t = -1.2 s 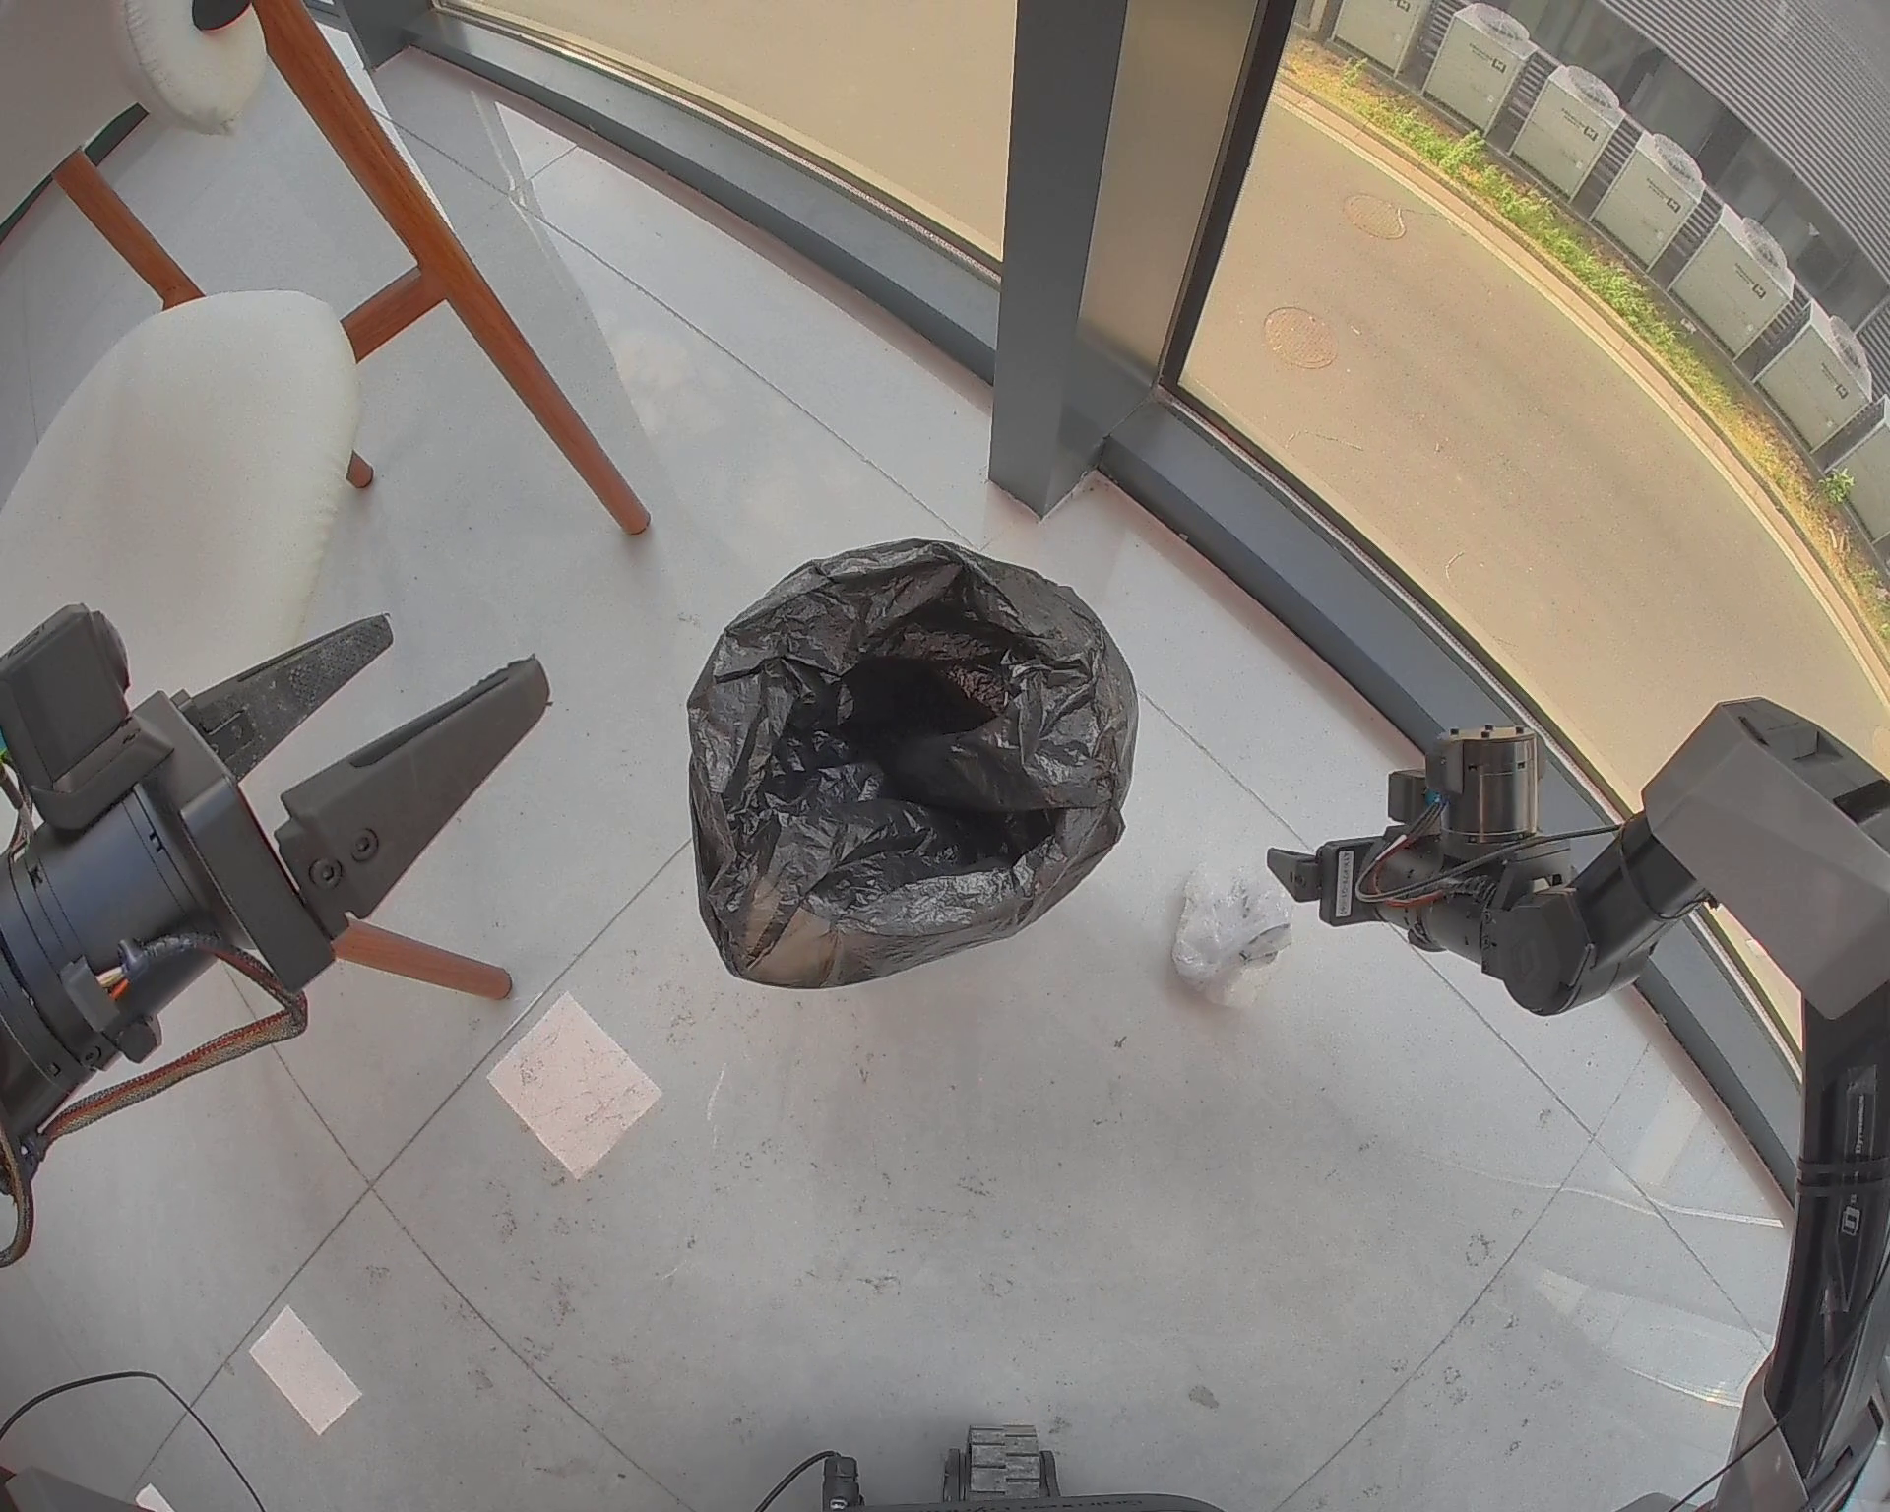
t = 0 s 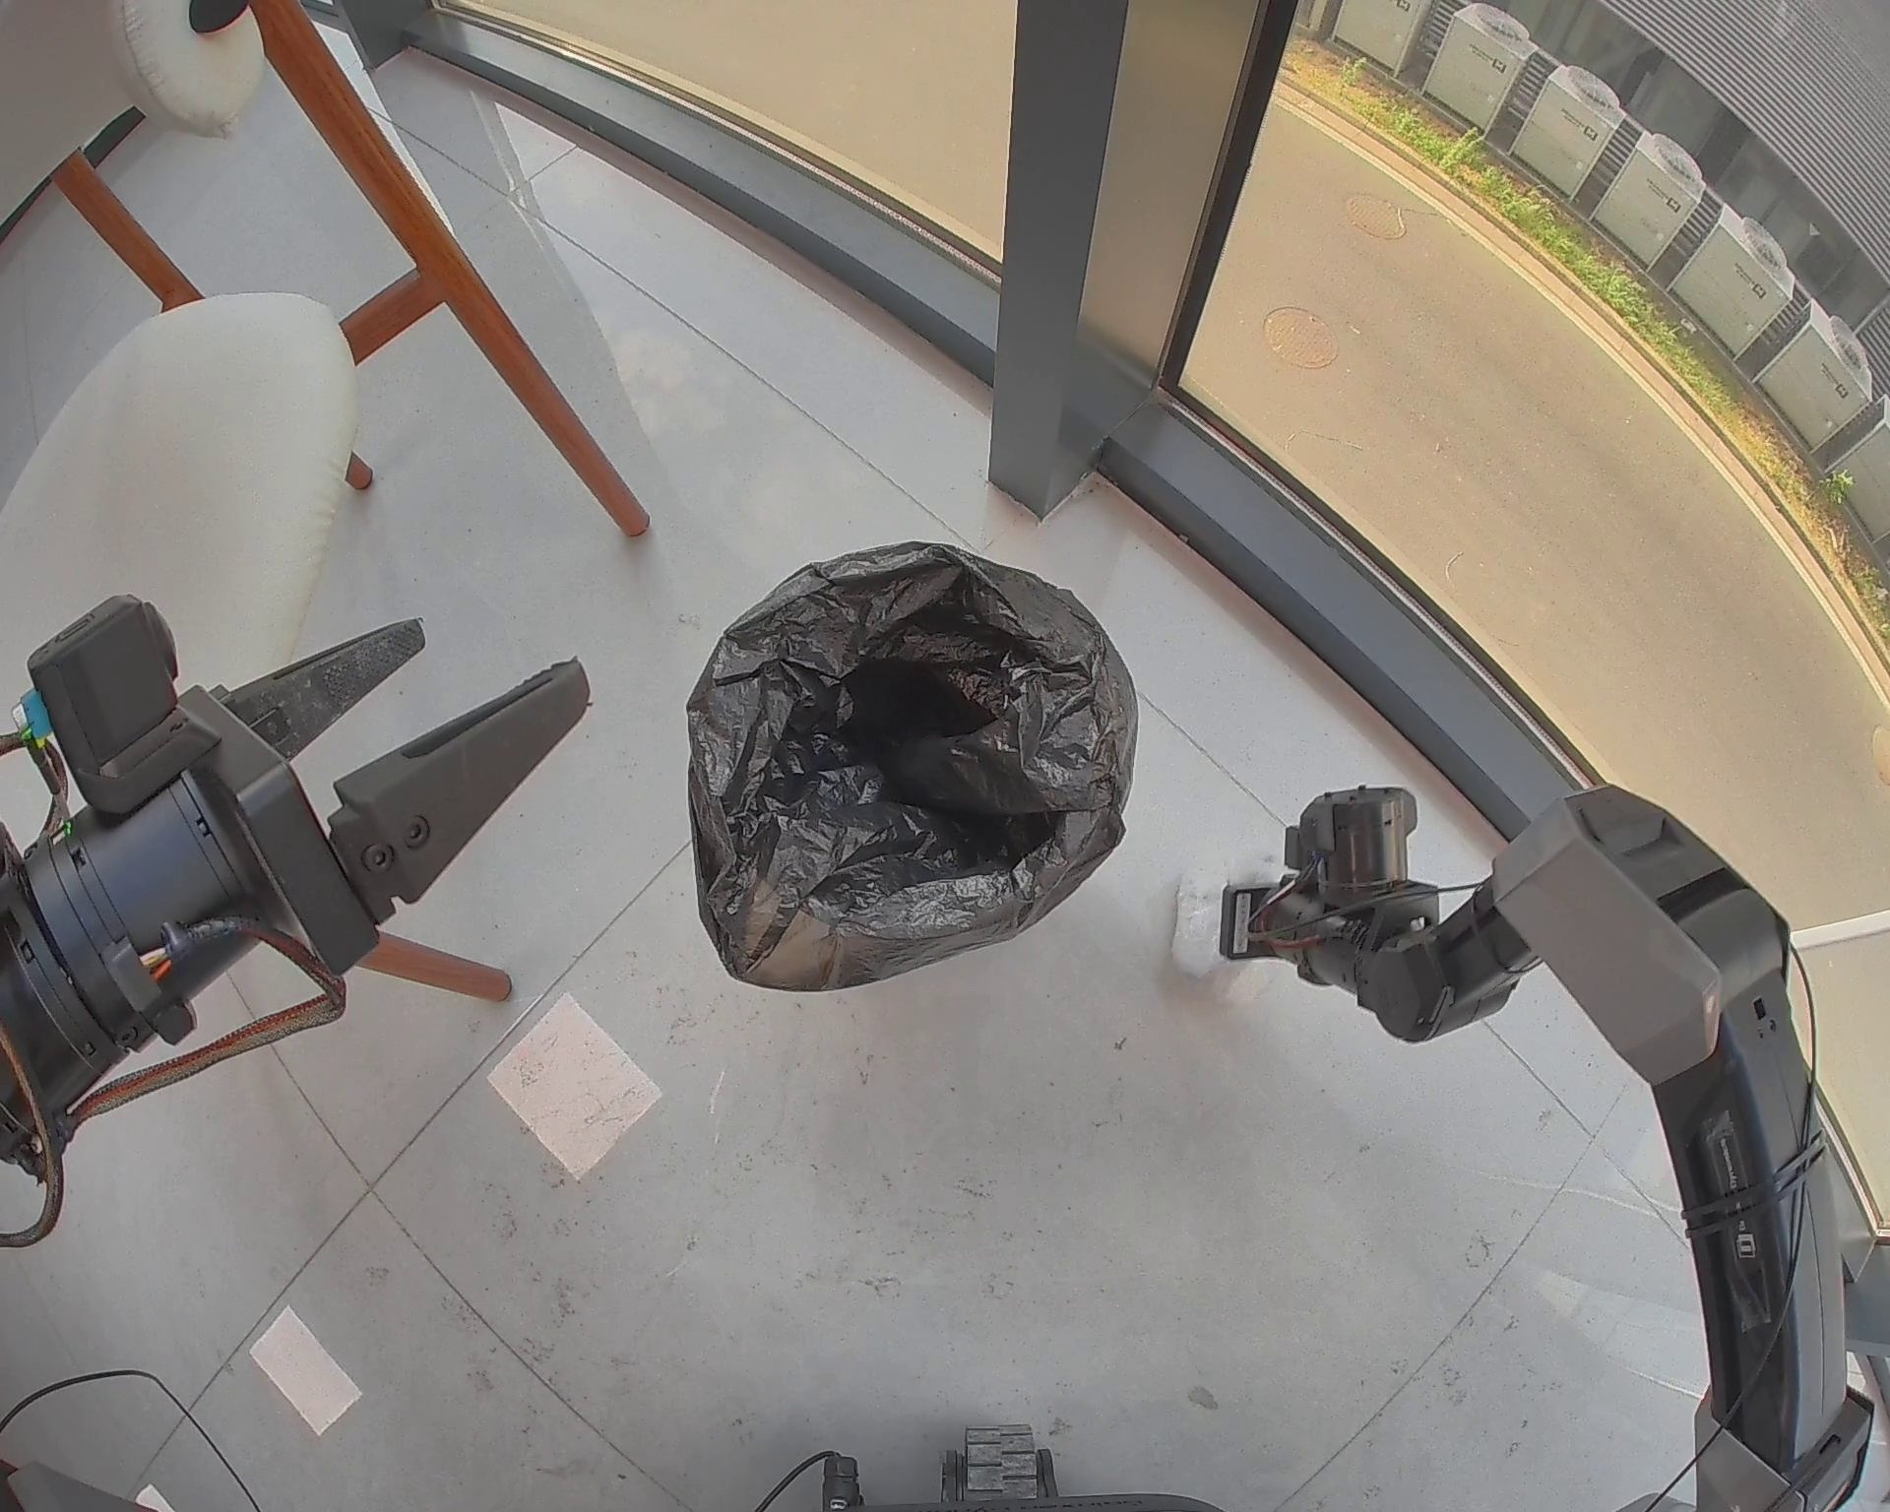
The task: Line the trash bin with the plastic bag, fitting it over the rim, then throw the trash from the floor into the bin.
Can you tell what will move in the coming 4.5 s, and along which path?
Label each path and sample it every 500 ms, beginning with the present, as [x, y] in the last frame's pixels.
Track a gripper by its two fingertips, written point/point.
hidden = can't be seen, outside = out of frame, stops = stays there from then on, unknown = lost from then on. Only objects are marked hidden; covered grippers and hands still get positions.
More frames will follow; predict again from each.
crumpled white plastic trash: [1225, 930] [1261, 656] [1178, 594] [1016, 674] [924, 747] [907, 774] stops
robot's left gripper: [420, 640]/[574, 685] [396, 636]/[547, 673] [364, 642]/[511, 670] [327, 650]/[469, 670] [315, 656]/[455, 673] [225, 800]/[357, 824] [106, 1030]/[232, 1057] [119, 1263]/[256, 1333] [103, 1275]/[241, 1351] [97, 1271]/[237, 1349]
robot's right gripper: [1237, 898]/[1248, 898] [1315, 605]/[1328, 606] [1115, 472]/[1133, 473] [991, 375]/[1061, 382] [1015, 388]/[1192, 411] [1440, 514]/[1568, 545] [1738, 966]/[1823, 941] [1727, 1262]/[1830, 1189] [1760, 1268]/[1862, 1198] [1785, 1256]/[1885, 1192]

